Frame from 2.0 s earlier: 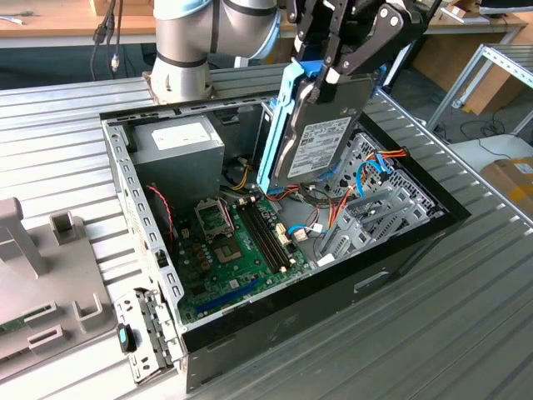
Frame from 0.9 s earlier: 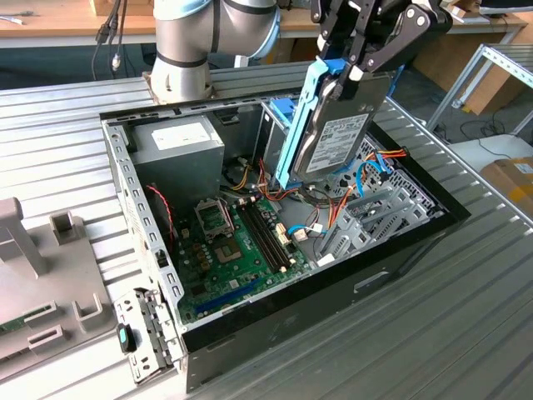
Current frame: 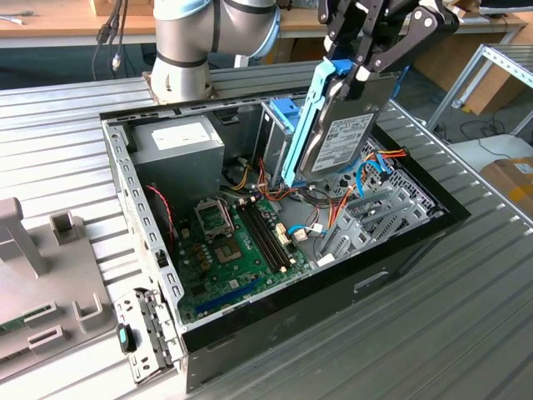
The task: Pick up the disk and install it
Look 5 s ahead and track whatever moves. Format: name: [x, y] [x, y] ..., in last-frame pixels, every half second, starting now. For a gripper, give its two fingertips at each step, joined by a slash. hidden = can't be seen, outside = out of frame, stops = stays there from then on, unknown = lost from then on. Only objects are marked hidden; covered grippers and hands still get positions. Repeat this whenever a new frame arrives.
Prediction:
hard disk in blue caddy: [342, 124] [350, 124] [358, 124] [366, 124] [373, 123] [383, 127] [392, 133] [397, 138] [403, 143] [412, 143] [416, 144]
gripper: [333, 79]/[349, 95] [340, 82]/[357, 98] [351, 83]/[367, 98] [358, 82]/[375, 97] [369, 80]/[385, 95] [377, 83]/[394, 98] [390, 93]/[408, 109] [396, 98]/[414, 114] [404, 103]/[422, 120] [414, 103]/[432, 119] [419, 104]/[437, 120]

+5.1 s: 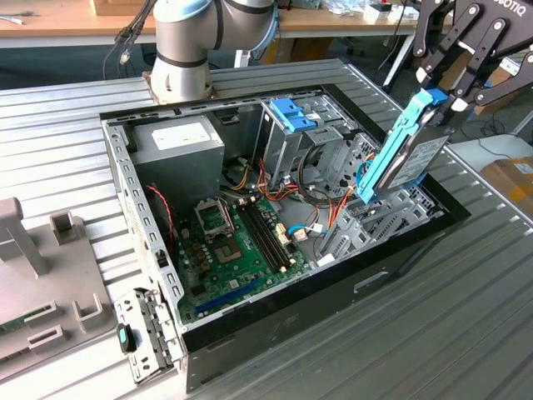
hard disk in blue caddy: [417, 144] [416, 146] [414, 149] [412, 151] [411, 153] [409, 156] [407, 158] [405, 159] stops
gripper: [419, 105]/[437, 120] [417, 109]/[434, 124] [416, 110]/[434, 125] [414, 114]/[431, 129] [412, 118]/[428, 133] [411, 120]/[427, 135] [408, 122]/[425, 138] [406, 124]/[422, 140] stops

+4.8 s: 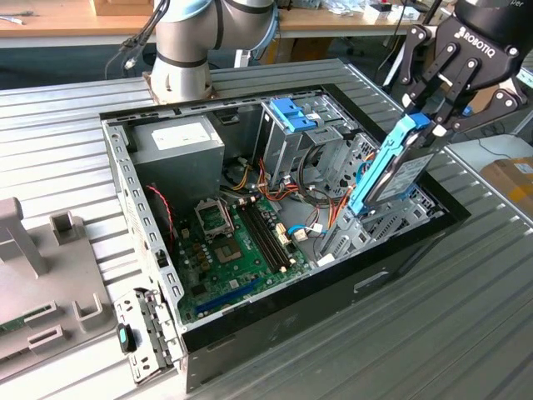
hard disk in blue caddy: [404, 162] [403, 165] [402, 169] [399, 174] [395, 179] [392, 185] [389, 190] [385, 196] [383, 199] [381, 202] [379, 205]
gripper: [405, 127]/[421, 142] [406, 129]/[421, 145] [403, 134]/[418, 150] [400, 139]/[415, 154] [395, 148]/[410, 163] [390, 157]/[404, 173] [388, 161]/[402, 176] [384, 166]/[398, 181] [383, 168]/[397, 183] [380, 173]/[393, 188] [377, 177]/[390, 192]

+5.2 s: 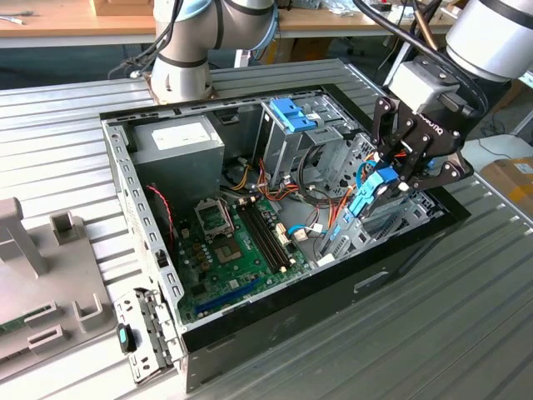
hard disk in blue caddy: [378, 206] [374, 213] [370, 220] [366, 226] stops

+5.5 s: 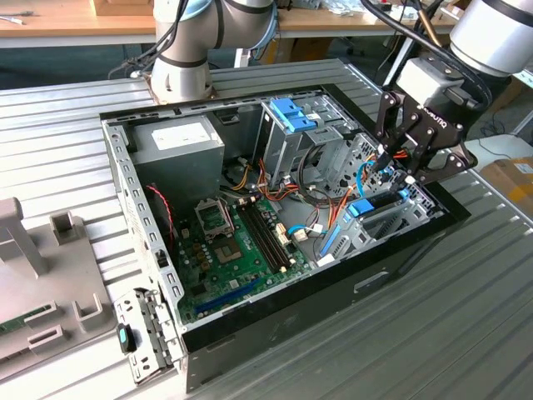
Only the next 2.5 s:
gripper: [381, 168]/[398, 186] [383, 167]/[399, 185] [385, 166]/[403, 183] [389, 165]/[406, 182] [393, 164]/[411, 180] [393, 164]/[412, 180]

